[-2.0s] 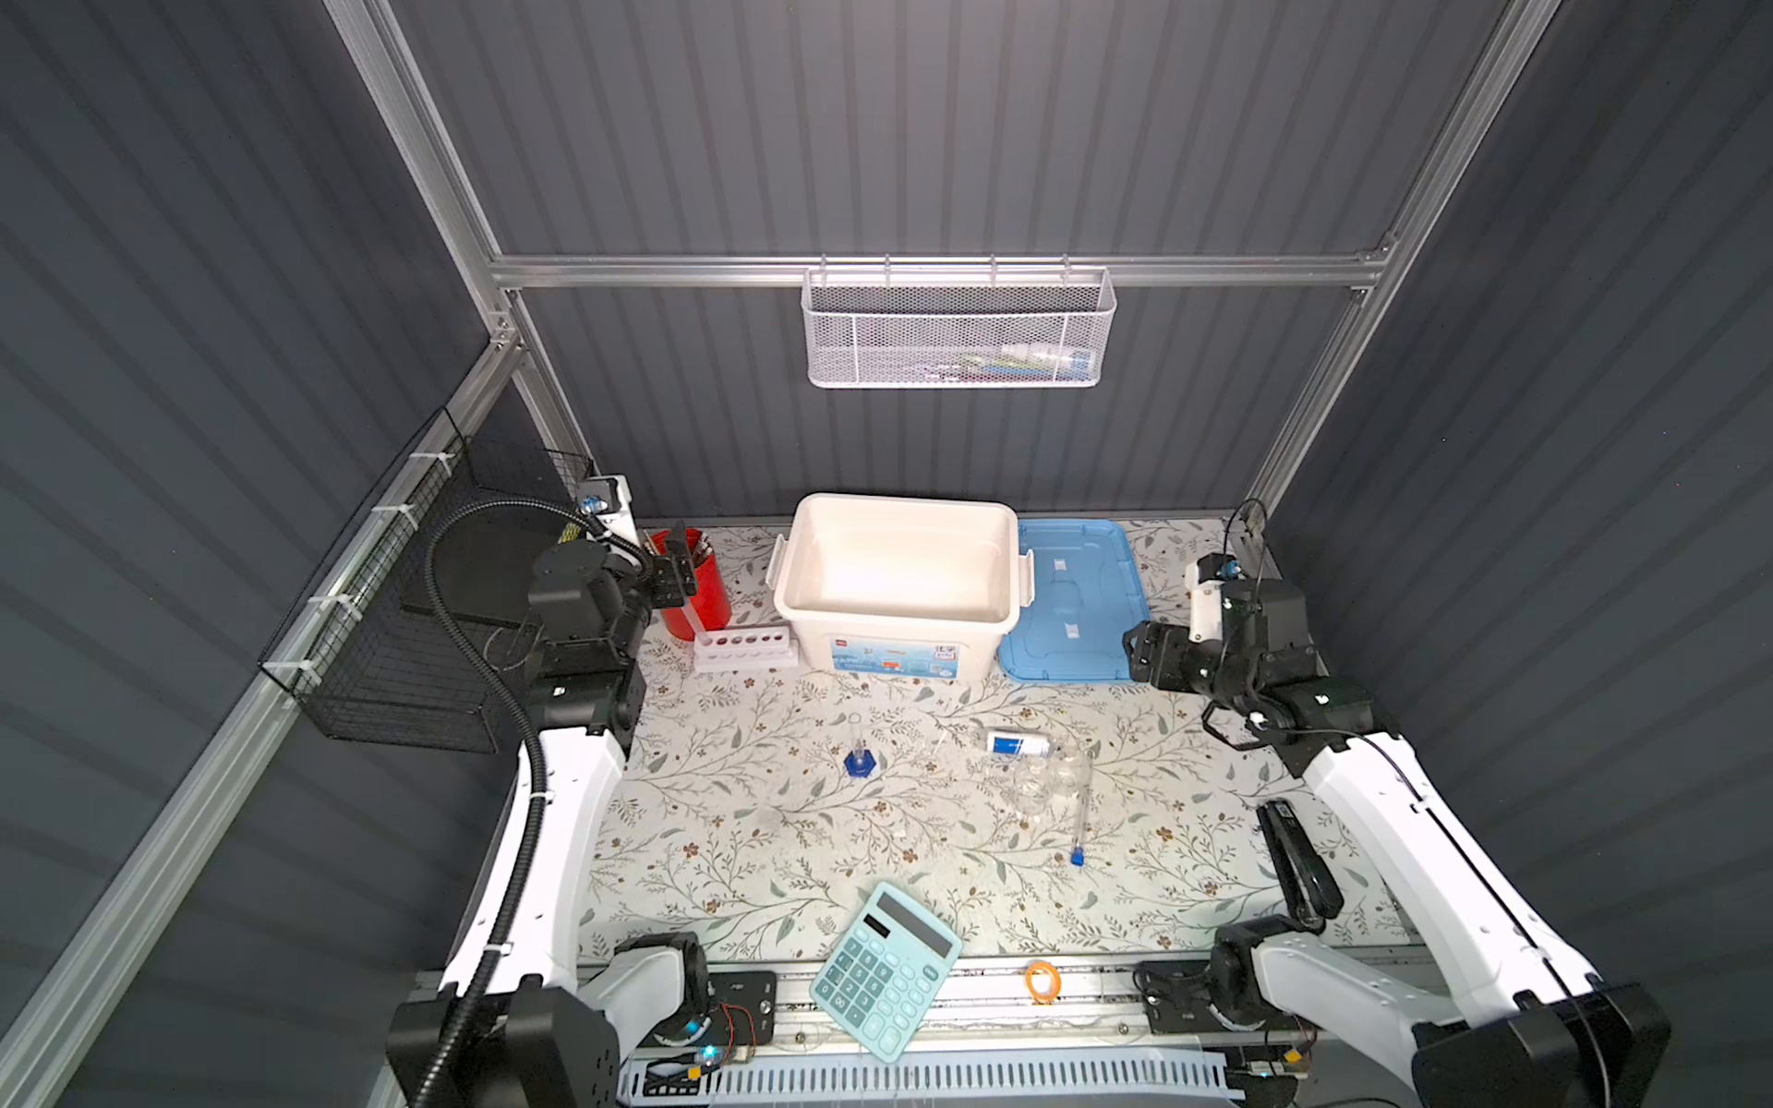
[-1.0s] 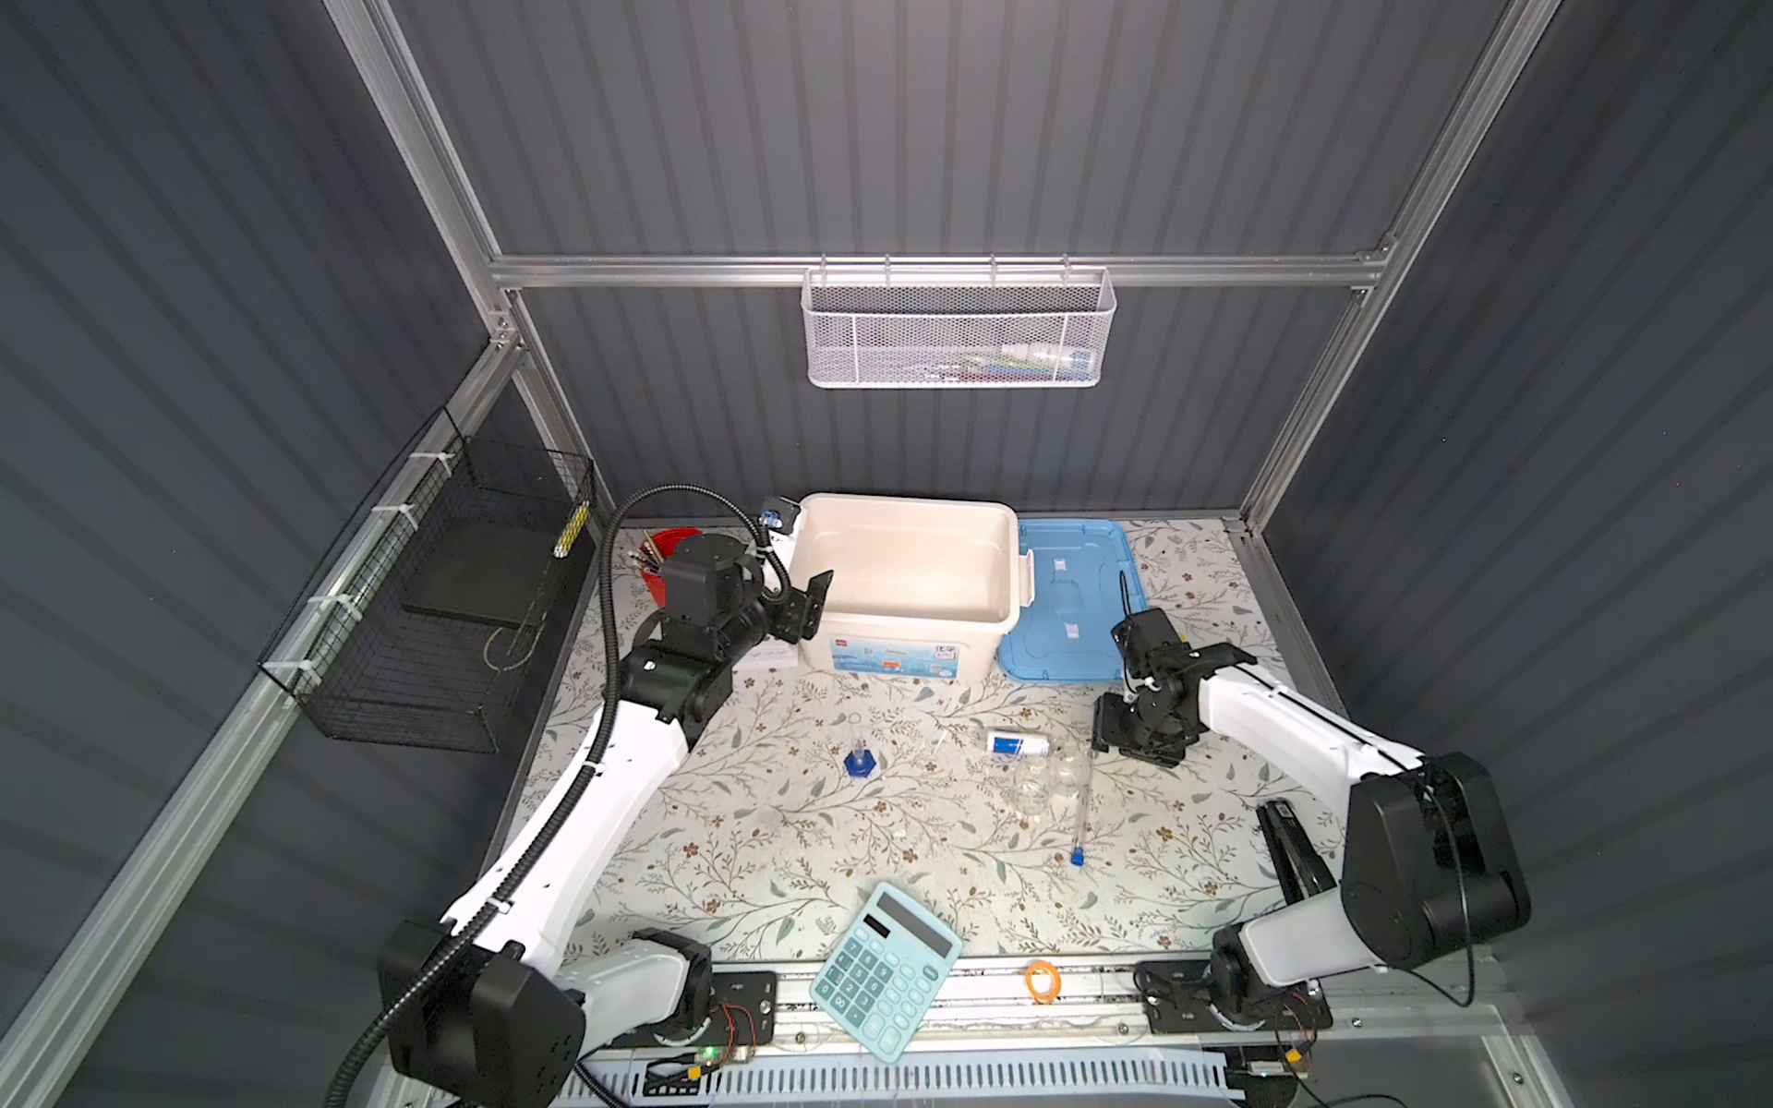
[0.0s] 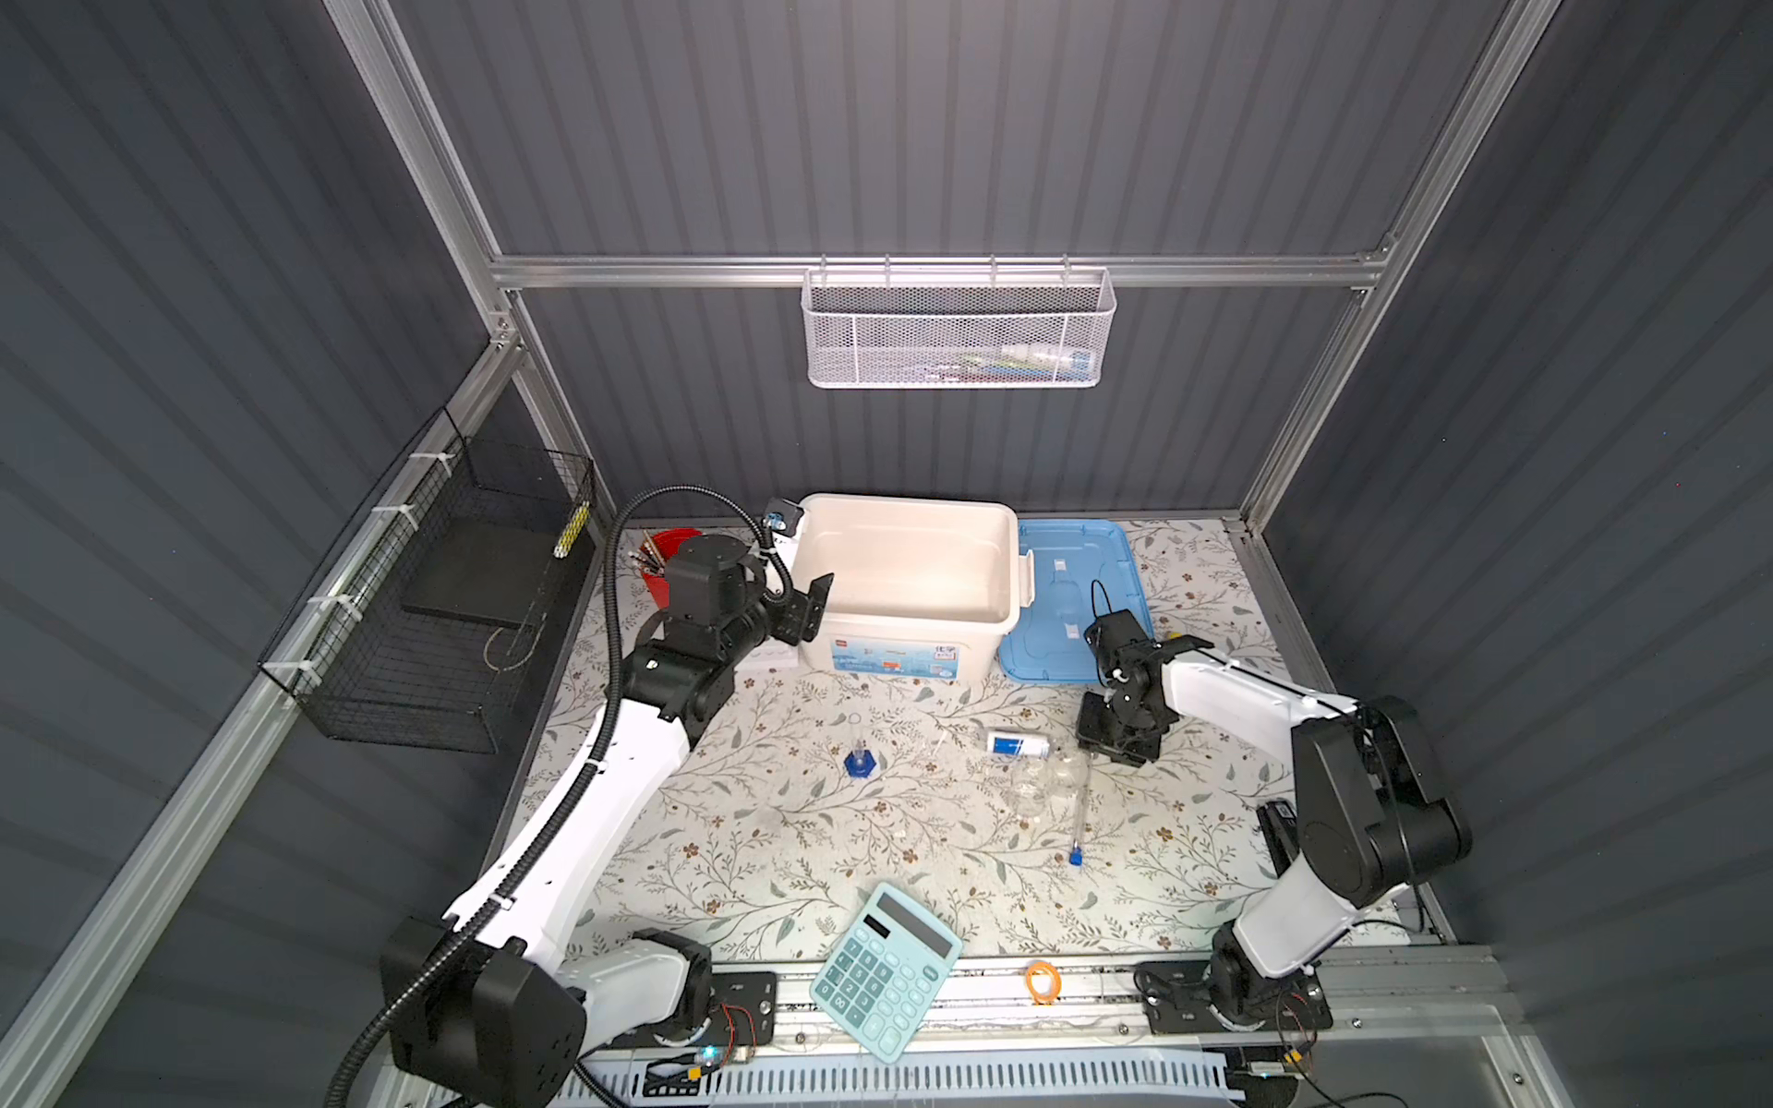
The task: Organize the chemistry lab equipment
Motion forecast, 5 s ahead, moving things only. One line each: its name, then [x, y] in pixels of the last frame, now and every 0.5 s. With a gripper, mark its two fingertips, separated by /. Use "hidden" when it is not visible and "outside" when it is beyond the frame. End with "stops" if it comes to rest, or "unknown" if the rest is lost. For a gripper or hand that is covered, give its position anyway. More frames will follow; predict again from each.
clear test tube with blue cap: [1083, 803] [1083, 803] [1083, 803] [1083, 802] [1105, 801] [1134, 784] stops
right gripper: [1078, 748]/[1097, 737] [1075, 748]/[1097, 740] [1079, 748]/[1095, 744] [1084, 750]/[1096, 748] [1104, 751]/[1115, 751] [1138, 736]/[1149, 737] [1151, 722]/[1165, 725] [1152, 727]/[1172, 730] [1147, 765]/[1174, 774] [1129, 812]/[1164, 830] [1117, 812]/[1153, 829]

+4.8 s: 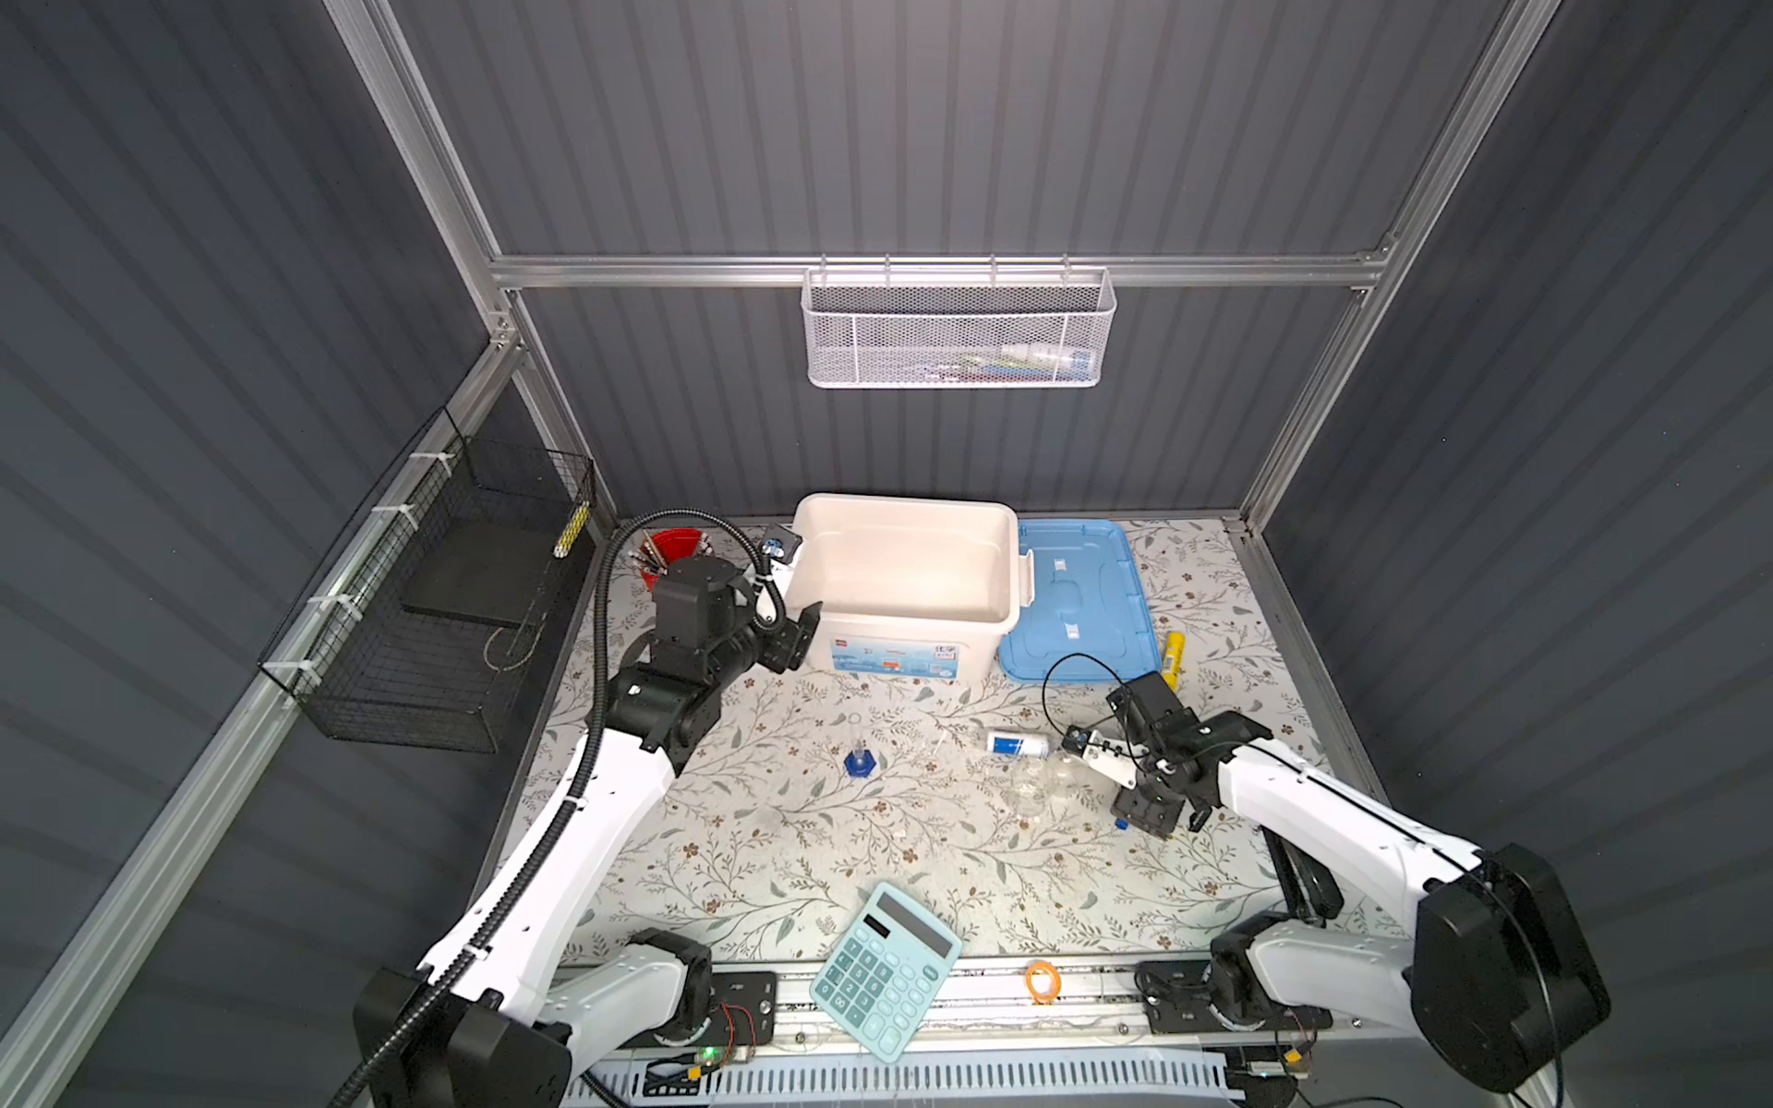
right gripper: [1119, 812]/[1155, 828] [1114, 812]/[1150, 829] [1108, 812]/[1145, 830] [1103, 811]/[1139, 830] [1096, 804]/[1133, 824] [1089, 794]/[1127, 814] [1091, 792]/[1127, 812] [1098, 792]/[1132, 812] [1100, 788]/[1133, 807] [1105, 779]/[1136, 800] [1108, 758]/[1140, 784]

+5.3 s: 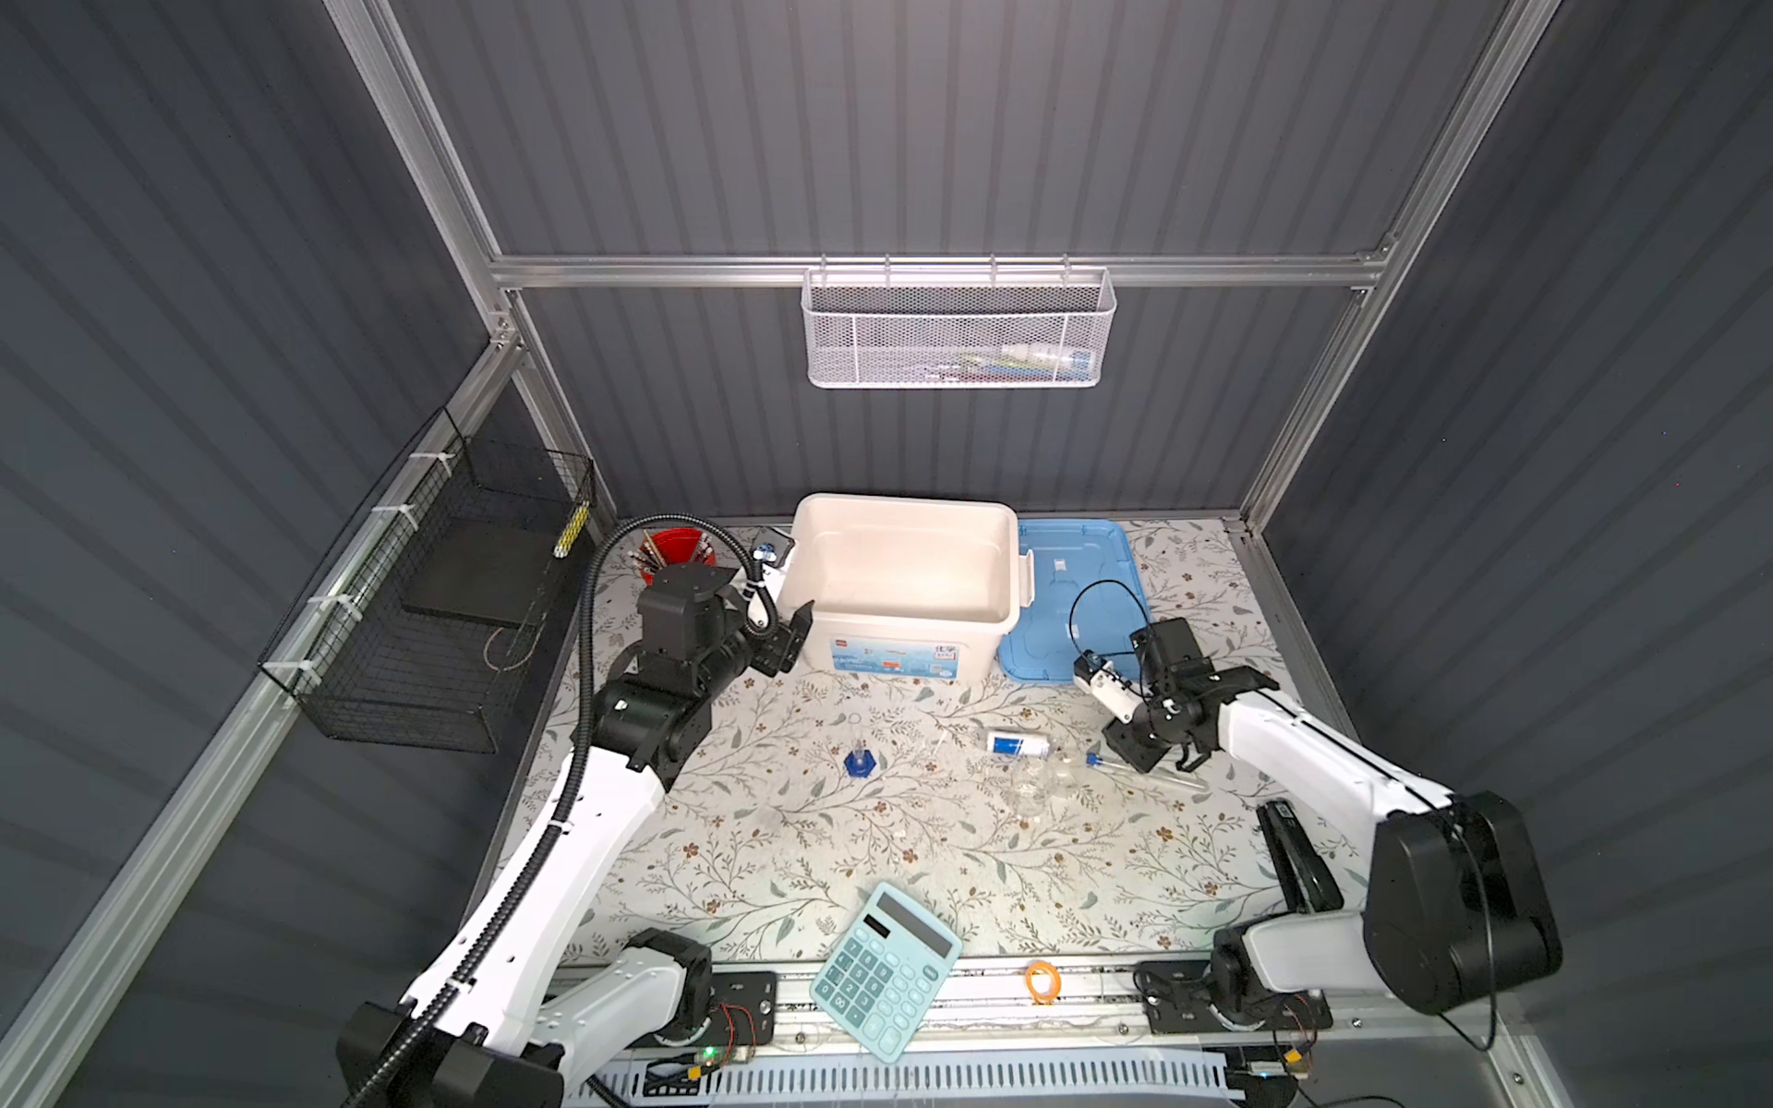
clear test tube with blue cap: [1144, 767] [1144, 771] [1144, 774] [1144, 776] [1144, 776] [1142, 755] [1140, 735] [1127, 705] [1086, 666] [1044, 659] [1019, 654]
left gripper: [798, 648]/[812, 601] [798, 648]/[813, 602] [798, 648]/[814, 603] [798, 648]/[815, 604] [798, 648]/[815, 604] [808, 646]/[827, 603] [819, 644]/[840, 602] [854, 637]/[879, 602] [937, 636]/[951, 612] [994, 632]/[970, 598] [994, 623]/[972, 593]
right gripper: [1108, 737]/[1141, 767] [1122, 750]/[1152, 779] [1136, 762]/[1162, 790] [1141, 769]/[1163, 792] [1141, 773]/[1158, 787] [1140, 759]/[1156, 773] [1139, 745]/[1154, 759] [1125, 717]/[1139, 730] [1085, 679]/[1098, 689] [1036, 668]/[1050, 673] [1008, 670]/[1022, 670]

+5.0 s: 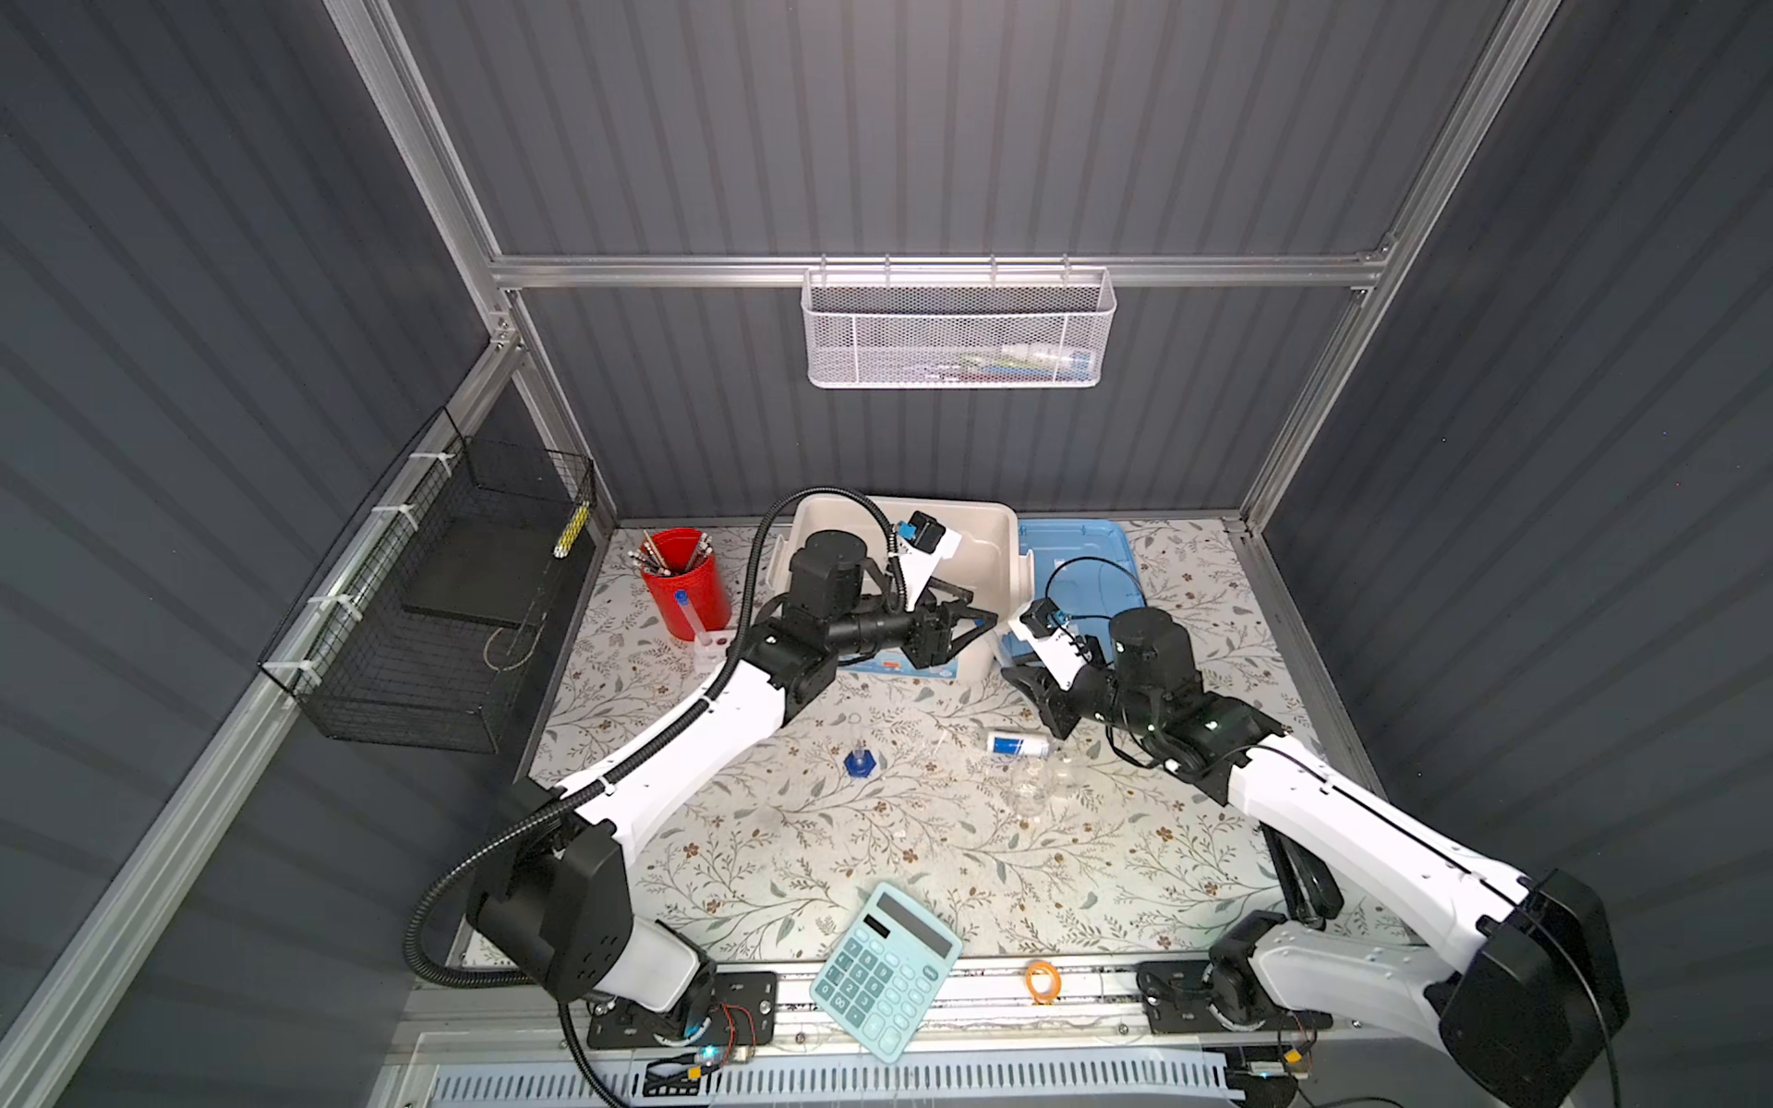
clear test tube with blue cap: [1019, 654] [1017, 645] [1014, 645] [1013, 646] [1007, 649] [997, 653] [957, 641] [868, 606] [756, 579] [738, 586] [720, 594]
left gripper: [994, 623]/[972, 593] [994, 620]/[978, 596] [994, 616]/[980, 598] [994, 615]/[981, 599] [992, 615]/[984, 605] [988, 614]/[984, 608] [960, 604]/[958, 595] [873, 580]/[871, 572] [759, 568]/[756, 560] [741, 574]/[736, 567] [723, 581]/[716, 574]
right gripper: [1008, 670]/[1022, 670] [1003, 659]/[1017, 659] [1001, 659]/[1014, 657] [997, 660]/[1012, 655] [994, 662]/[1015, 647] [993, 662]/[1019, 642] [1012, 656]/[1032, 635] [1063, 640]/[1055, 618] [1094, 648]/[1078, 618] [1085, 650]/[1067, 620] [1075, 652]/[1056, 622]

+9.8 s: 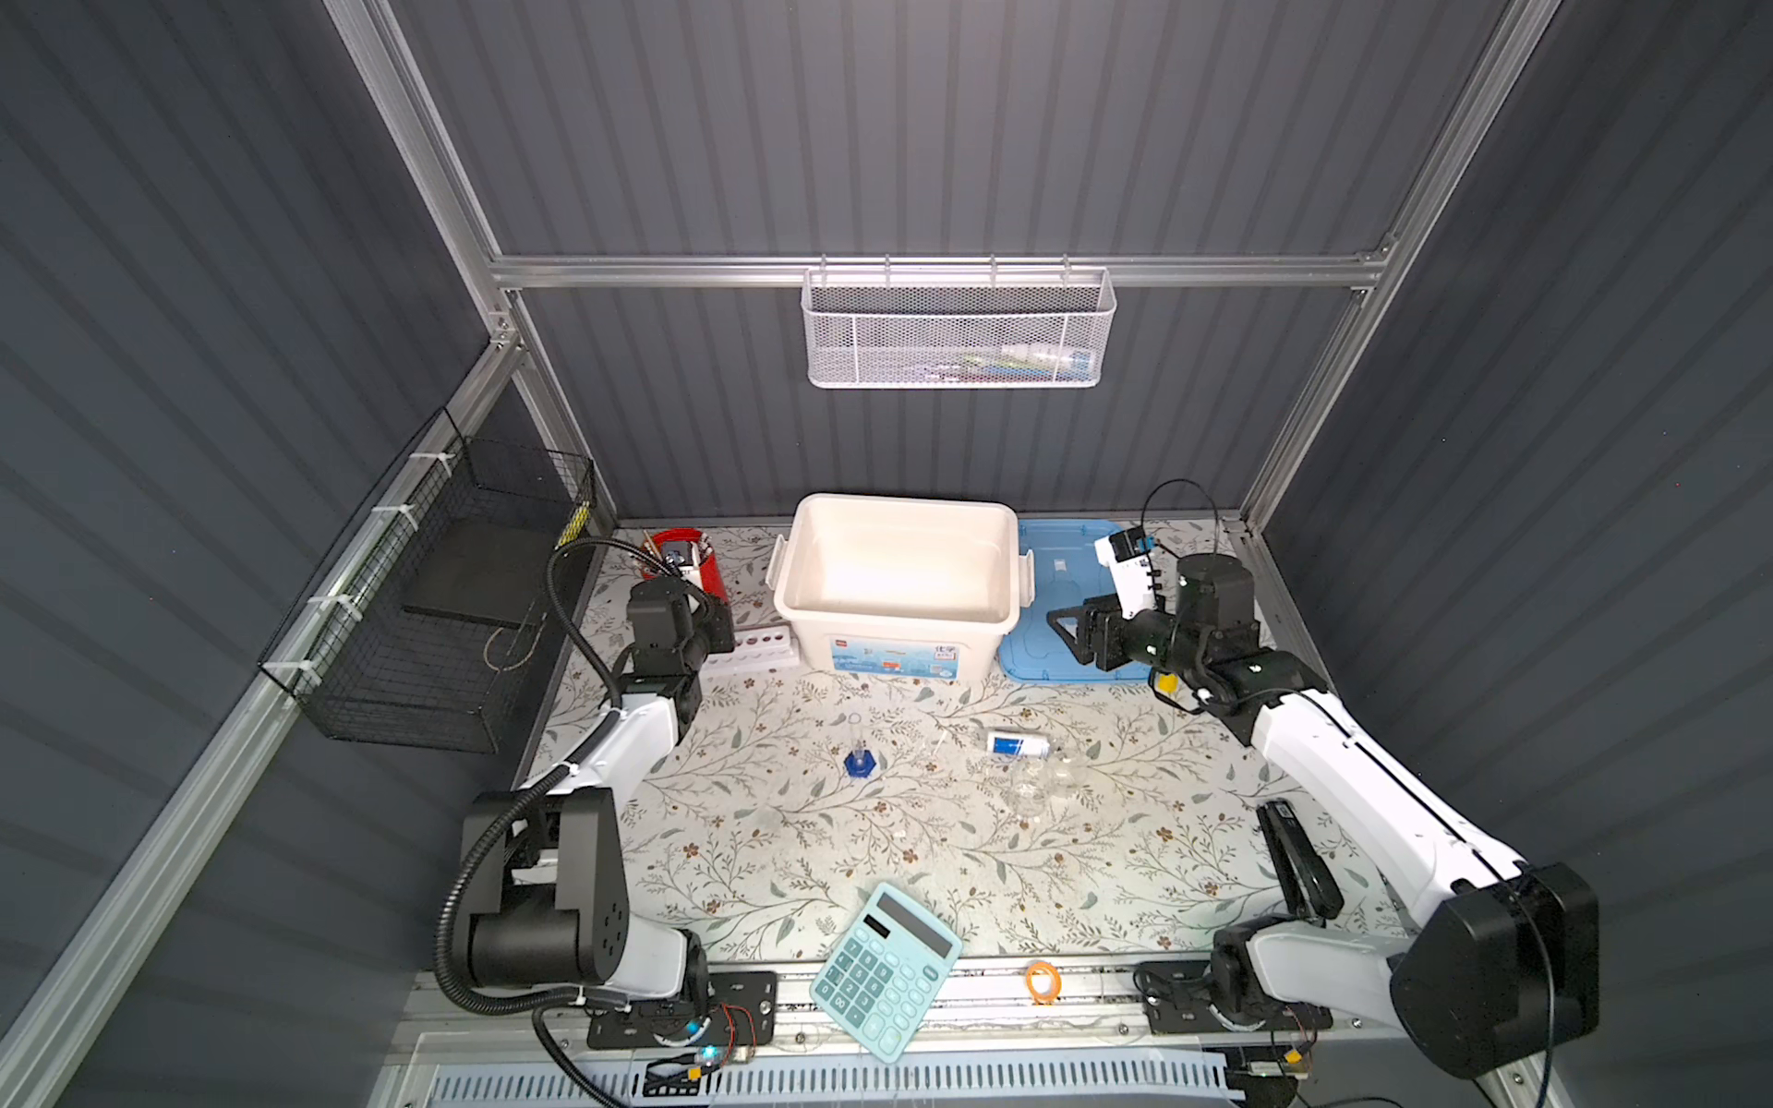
left gripper: [726, 612]/[715, 607] [728, 614]/[713, 607] [730, 613]/[709, 604] [728, 603]/[706, 588] [737, 596]/[723, 574] [758, 598]/[754, 571] [811, 585]/[811, 555] [804, 574]/[804, 544] stops
right gripper: [1067, 648]/[1047, 615] [1067, 648]/[1045, 615] [1067, 648]/[1044, 615] [1070, 648]/[1049, 615] [1039, 661]/[1019, 629] [977, 685]/[955, 655] [985, 597]/[979, 556] [997, 585]/[994, 548] stops

